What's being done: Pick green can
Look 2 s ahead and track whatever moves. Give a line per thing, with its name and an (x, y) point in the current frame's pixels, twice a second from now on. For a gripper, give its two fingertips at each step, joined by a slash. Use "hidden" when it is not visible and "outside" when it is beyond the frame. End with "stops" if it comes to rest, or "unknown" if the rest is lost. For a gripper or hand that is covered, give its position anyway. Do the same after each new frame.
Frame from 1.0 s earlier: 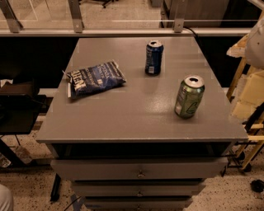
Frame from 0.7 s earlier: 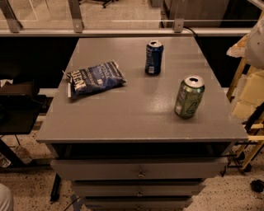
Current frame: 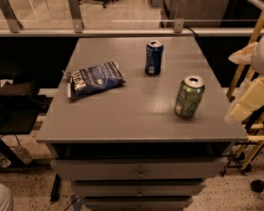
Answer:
robot gripper: (230, 58)/(228, 120) (222, 63)/(217, 119) (213, 67)/(207, 118) (199, 69)/(195, 117) (188, 72)/(184, 111)

